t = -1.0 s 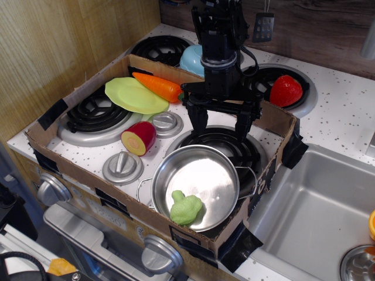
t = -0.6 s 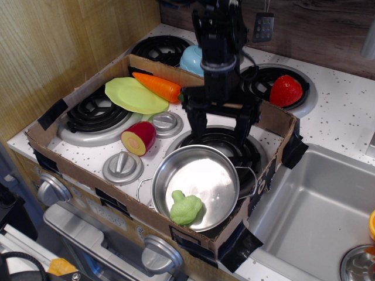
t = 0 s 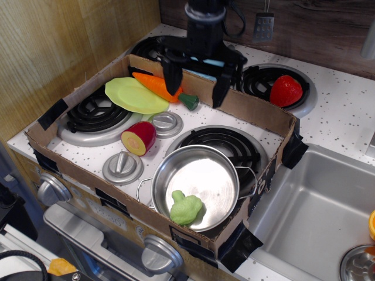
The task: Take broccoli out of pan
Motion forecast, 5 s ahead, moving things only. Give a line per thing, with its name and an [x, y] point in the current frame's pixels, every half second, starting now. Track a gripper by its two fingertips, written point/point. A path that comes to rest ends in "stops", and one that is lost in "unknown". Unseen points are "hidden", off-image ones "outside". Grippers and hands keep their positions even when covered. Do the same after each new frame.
green toy broccoli: [186, 208] [186, 208] [186, 208] [186, 208] [186, 208] [186, 209] [187, 210] [189, 210] [186, 209] [166, 167] [141, 125]
black robot gripper: [173, 95]/[216, 108] [142, 111]/[194, 125] [136, 157]/[194, 168] [147, 187]/[204, 193] [157, 209]/[211, 213] [158, 212]/[210, 221] [167, 213]/[218, 224] [169, 214]/[216, 224] [167, 211]/[206, 222] [147, 168]/[189, 178] [124, 127]/[160, 138]

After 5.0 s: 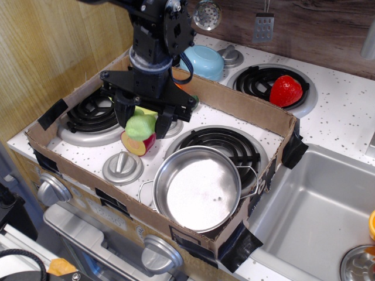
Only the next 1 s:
green toy broccoli: [141, 125] [174, 105] [203, 120]
black robot gripper: [124, 127]/[160, 138] [158, 105]/[192, 117] [187, 122]/[222, 129]

